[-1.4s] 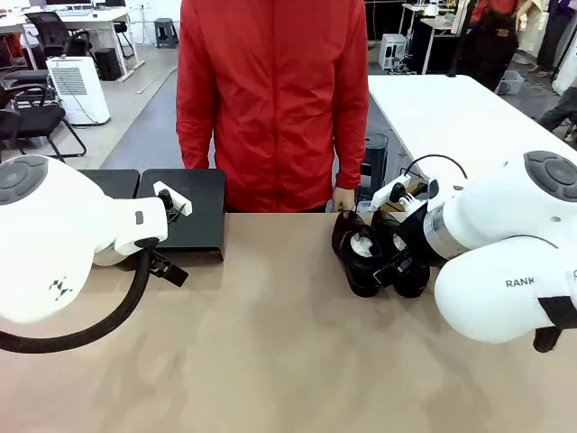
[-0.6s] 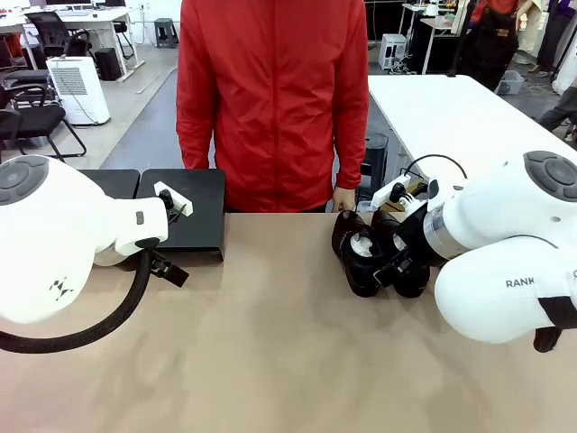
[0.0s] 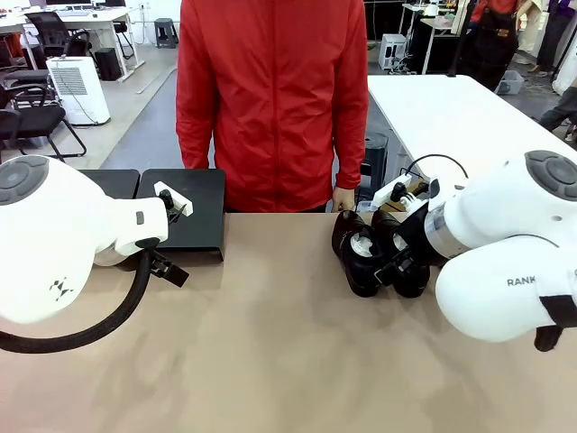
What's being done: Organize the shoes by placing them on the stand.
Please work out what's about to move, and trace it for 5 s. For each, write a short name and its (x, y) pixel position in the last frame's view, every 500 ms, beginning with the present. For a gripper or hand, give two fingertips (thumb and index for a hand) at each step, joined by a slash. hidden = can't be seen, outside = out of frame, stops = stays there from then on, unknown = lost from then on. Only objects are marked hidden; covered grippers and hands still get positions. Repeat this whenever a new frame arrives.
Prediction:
black leather shoe: hidden hidden hidden (456, 254) (453, 253) (430, 179) (325, 136) (304, 122) (295, 129) (301, 128) (305, 122)
hand on the left: outside outside outside outside outside outside outside outside (274, 97)/(284, 94) (288, 101)/(303, 93) (290, 94)/(307, 85)
hand on the right: (334, 211)/(344, 216) (365, 206)/(380, 210) (395, 201)/(415, 204) (426, 227)/(460, 224) (426, 239)/(464, 229) (402, 171)/(427, 167) (308, 124)/(330, 150) (304, 114)/(299, 144) (308, 114)/(294, 149) (316, 114)/(300, 149) (321, 112)/(302, 144)
robot's left gripper: (183, 280)/(151, 259) (162, 228)/(127, 213) (64, 191)/(33, 184) (22, 164)/outside stops
robot's right gripper: (410, 252)/(380, 275) (481, 210)/(444, 224) (542, 189)/(512, 190) (571, 181)/(551, 179) (571, 184)/(550, 183) (572, 183)/(551, 183) (546, 177)/(520, 178) (461, 193)/(427, 202) (457, 195)/(421, 205) (440, 201)/(400, 214) (407, 218)/(375, 228)

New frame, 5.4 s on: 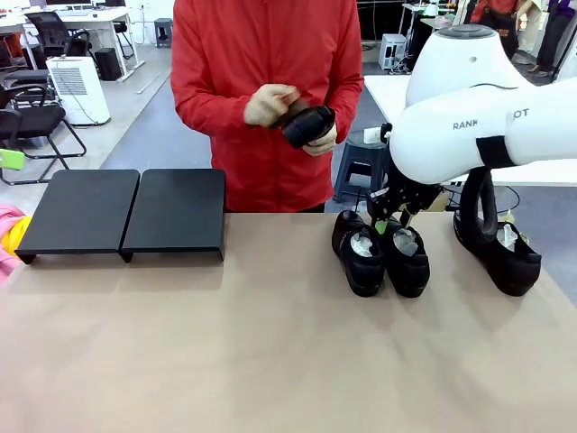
black leather shoe: (358, 253) (358, 253) (358, 253) (358, 253) (358, 253) (357, 253) (350, 247) (338, 235) (335, 245) (286, 273) (246, 298)
black leather shoe: (308, 124) (310, 115) (306, 107) (311, 119) (316, 131) (311, 136) (307, 139) (305, 136) (309, 122) (317, 99) (324, 89)
hand on the left: (284, 98)/(298, 92) (285, 97)/(298, 91) (272, 92)/(286, 85) (276, 104)/(290, 106) (279, 115)/(294, 126) (291, 110)/(307, 118) (296, 108)/(311, 114) (289, 106)/(303, 112) (284, 96)/(298, 94) (286, 79)/(297, 73) (293, 72)/(305, 66)
hand on the right: (325, 115)/(305, 146) (325, 111)/(309, 137) (325, 107)/(316, 130) (328, 113)/(319, 129) (332, 119)/(322, 127) (331, 122)/(321, 131) (329, 124)/(320, 133) (328, 122)/(318, 131) (332, 112)/(321, 121) (335, 95)/(322, 112) (341, 87)/(327, 110)
robot's right gripper: (403, 226)/(379, 230) (391, 241)/(368, 243) (389, 250)/(366, 251) (386, 254)/(364, 255) (379, 258)/(361, 258) (376, 259)/(374, 259) (370, 248)/(369, 248) (361, 238)/(359, 238) (363, 244)/(361, 244) (314, 266)/(313, 266) (261, 308)/(259, 308)

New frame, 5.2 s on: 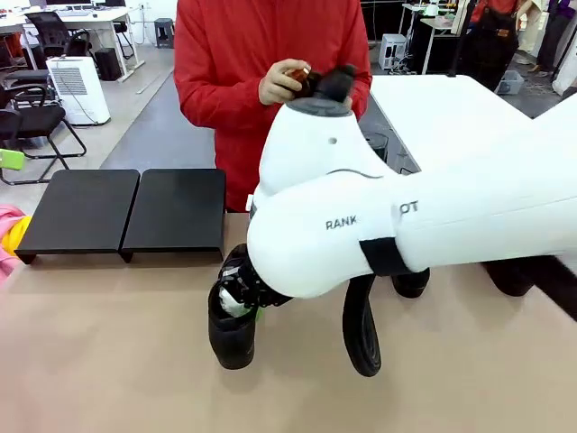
black leather shoe: (234, 308) (223, 327) (226, 338) stops
black leather shoe: (327, 88) (336, 87) (345, 95) (337, 96) (348, 96) (353, 92) (355, 93) (356, 98) (357, 100) (362, 92) (363, 87)
hand on the left: (297, 72)/(310, 67) (307, 69)/(322, 65) (307, 71)/(321, 66) (310, 71)/(323, 66) (302, 86)/(315, 82) (307, 84)/(315, 89) (313, 83)/(319, 88) (315, 84)/(325, 83) (317, 85)/(330, 78) (315, 84)/(327, 78) (318, 78)/(330, 76)
hand on the right: (344, 87)/(331, 111) (350, 90)/(325, 113) (352, 97)/(321, 108) (354, 100)/(316, 113) (361, 80)/(322, 117) (364, 79)/(325, 113) (370, 83)/(336, 113) (377, 87)/(352, 117) (382, 88)/(361, 120) (374, 79)/(344, 118) (369, 79)/(350, 98)
robot's left gripper: (21, 163)/outside (21, 163)/outside (21, 163)/outside (21, 163)/outside (21, 163)/outside (21, 163)/outside (21, 163)/outside (44, 156)/(9, 150) (105, 203)/(56, 201) (118, 206)/(68, 202) (224, 276)/(165, 278)
robot's right gripper: (254, 315)/(252, 315) (242, 335)/(240, 335) (245, 345)/(234, 344) (267, 345)/(229, 342) (280, 340)/(227, 336) (280, 339)/(226, 335) (280, 339)/(226, 335) (319, 329)/(265, 323) (411, 333)/(354, 320) (418, 329)/(361, 317) (446, 325)/(386, 310)

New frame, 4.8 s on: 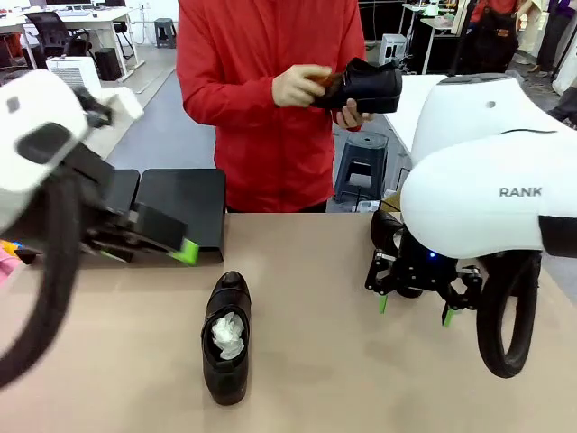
black leather shoe: (226, 338) (226, 338) (226, 338) (226, 338) (226, 338) (226, 338) (226, 338) (226, 338) (231, 340) (157, 284) (65, 216)
black leather shoe: (362, 88) (364, 84) (374, 81) (375, 84) (361, 94) (351, 104) (373, 92) (363, 93) (354, 95) (356, 110) (359, 125)
hand on the left: (317, 78)/(331, 70) (320, 78)/(329, 84) (315, 80)/(321, 94) (311, 85)/(318, 87) (323, 82)/(333, 72) (341, 69)/(355, 59) (319, 90)/(330, 83) (317, 90)/(324, 101) (323, 82)/(330, 94) (291, 96)/(295, 111) (254, 114)/(256, 133)
hand on the right: (370, 79)/(350, 100) (369, 78)/(350, 95) (376, 74)/(363, 96) (385, 74)/(375, 106) (383, 77)/(371, 116) (376, 78)/(364, 121) (391, 76)/(378, 117) (374, 69)/(349, 115) (362, 75)/(335, 115) (362, 85)/(338, 119) (359, 97)/(341, 127)
robot's left gripper: (184, 252)/(129, 248) (238, 305)/(176, 312) (268, 323)/(208, 333) (295, 338)/(240, 344) (287, 338)/(235, 342) (284, 331)/(234, 338) (280, 335)/(240, 339) (258, 339)/(243, 340) (252, 341)/(250, 341) (231, 311)/(228, 312) (70, 211)/(68, 210)

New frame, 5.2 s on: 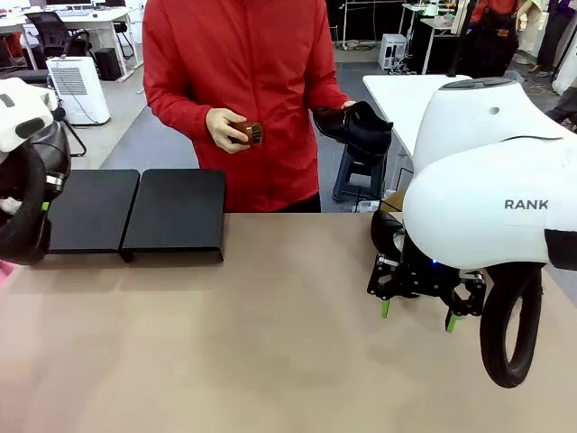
black leather shoe: (29, 195) (34, 200) (58, 195) (51, 185) (53, 191) (54, 195) (55, 199) stops
black leather shoe: (356, 128) (354, 125) (424, 180) (450, 239) (457, 255) stops
hand on the left: (246, 119)/(248, 139) (252, 124)/(255, 144) (259, 131)/(260, 152) (268, 138)/(266, 158) (272, 141)/(270, 162) (268, 145)/(268, 165) (263, 142)/(266, 163) (261, 140)/(263, 162) (263, 141)/(263, 163) (267, 143)/(265, 165) (274, 143)/(274, 164)
hand on the right: (351, 103)/(337, 135) (347, 101)/(334, 137) (403, 162)/(430, 162) (423, 220)/(458, 216) (423, 224)/(455, 219) (413, 196)/(435, 194) (342, 200)/(350, 201) (356, 200)/(368, 200) (404, 211)/(425, 208) (454, 225)/(484, 219) (423, 160)/(450, 162)
robot's left gripper: (45, 203)/(43, 203) (47, 209)/(45, 209) (69, 200)/(67, 200) (60, 188)/(58, 187) (65, 198)/(64, 197) (66, 200)/(64, 200) (66, 203)/(60, 202) (67, 196)/(38, 191) (74, 199)/(35, 192) (74, 199)/(35, 192) (72, 176)/(30, 170)

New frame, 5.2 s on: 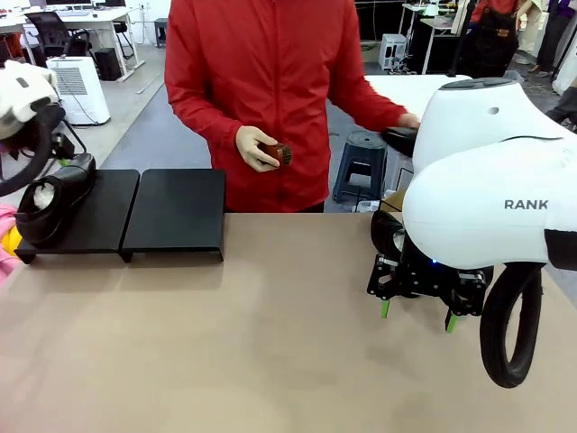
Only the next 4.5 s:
black leather shoe: (424, 149) (322, 143) (298, 130) (298, 124) (301, 118) (307, 108) (302, 105) (305, 106) (312, 113) (307, 122)
hand on the left: (277, 143)/(279, 164) (246, 139)/(246, 161) (248, 106)/(246, 124) (271, 95)/(275, 99) (291, 91)/(302, 83) (288, 88)/(300, 83) (278, 86)/(290, 81) (272, 86)/(285, 82) (282, 88)/(296, 86) (288, 98)/(302, 102)
hand on the right: (402, 125)/(426, 133) (311, 120)/(331, 143) (295, 109)/(298, 148) (304, 105)/(298, 145) (316, 104)/(301, 140) (320, 105)/(298, 134) (317, 109)/(307, 132) (320, 107)/(320, 123) (322, 103)/(328, 112) (314, 109)/(321, 115)
robot's left gripper: (63, 160)/(18, 153) (98, 146)/(52, 140) (141, 184)/(102, 179) (142, 180)/(101, 176) (125, 194)/(78, 198) stops
robot's right gripper: (446, 328)/(386, 313) (446, 328)/(386, 313) (446, 328)/(386, 313) (446, 328)/(386, 313) (447, 325)/(388, 310) (436, 285)/(385, 278) (428, 279)/(380, 274) (429, 260)/(381, 255) (410, 241)/(368, 242) (395, 249)/(356, 251)

